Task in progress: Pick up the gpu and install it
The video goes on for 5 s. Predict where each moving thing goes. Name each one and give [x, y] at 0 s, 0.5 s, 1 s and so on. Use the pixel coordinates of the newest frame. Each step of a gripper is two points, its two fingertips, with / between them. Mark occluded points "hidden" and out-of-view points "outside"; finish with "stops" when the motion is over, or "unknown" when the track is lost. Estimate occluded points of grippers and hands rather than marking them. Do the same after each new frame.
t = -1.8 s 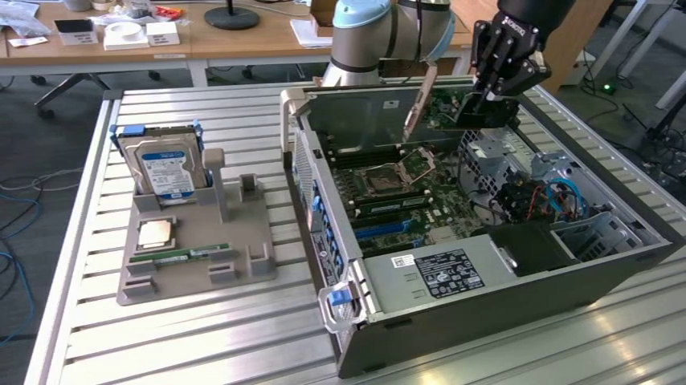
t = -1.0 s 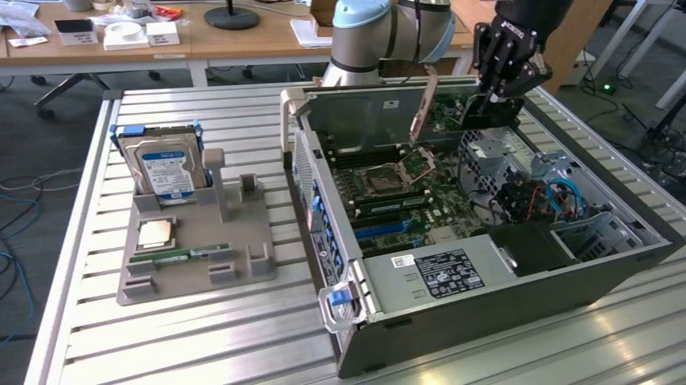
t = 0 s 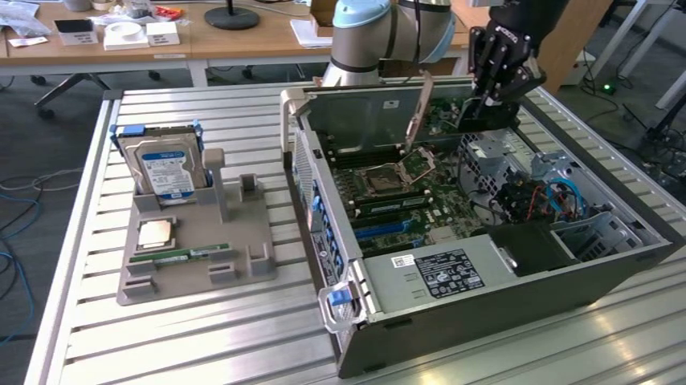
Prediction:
green graphics card: [463, 112] [460, 114] [457, 115] [455, 116] [452, 117] [448, 118] [445, 119] [442, 121] [440, 123] [437, 126] [434, 129]
black robot gripper: [478, 109]/[478, 103] [476, 110]/[476, 104] [473, 112]/[473, 105] [471, 113]/[471, 106] [469, 113]/[469, 107] [464, 114]/[464, 108] [461, 116]/[461, 110] [458, 118]/[458, 112] [456, 120]/[456, 114] [453, 123]/[453, 116] [450, 126]/[450, 120]

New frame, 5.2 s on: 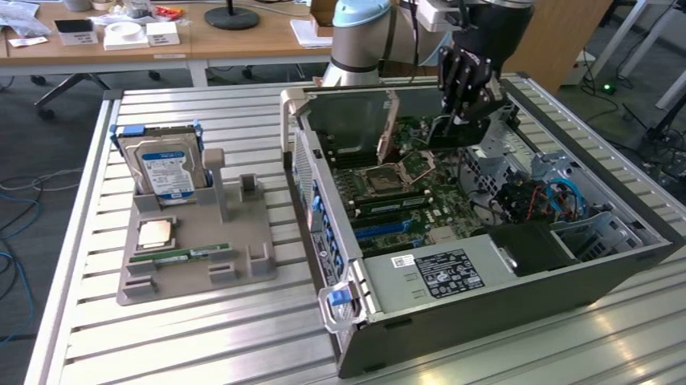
green graphics card: [433, 130] [430, 133] [428, 136] [426, 138] [426, 139] [425, 140] [424, 142] [423, 143] [423, 145] stops
black robot gripper: [449, 127]/[449, 121] [446, 130]/[446, 124] [444, 133]/[444, 126] [442, 134]/[442, 128] [442, 136]/[442, 129] [441, 137]/[441, 131] [440, 139]/[440, 132] [439, 140]/[439, 134] [439, 142]/[439, 135] stops

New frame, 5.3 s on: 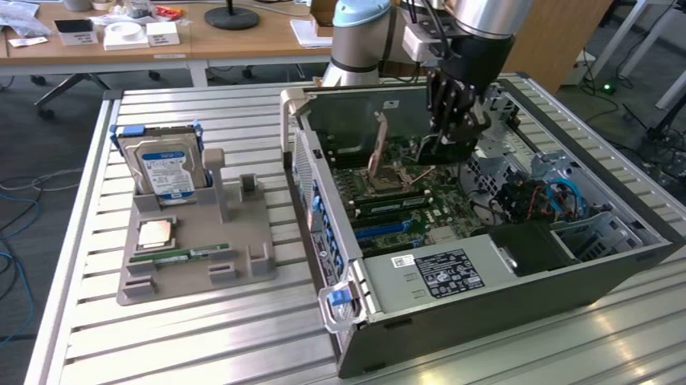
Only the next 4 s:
green graphics card: [421, 150] [419, 153] [417, 155] [415, 158] [414, 159] [414, 162] stops
black robot gripper: [437, 147]/[437, 140] [435, 149]/[435, 143] [433, 152]/[433, 146] [431, 155]/[431, 148] [430, 156]/[430, 150] [430, 159]/[430, 152] [429, 161]/[429, 155] stops

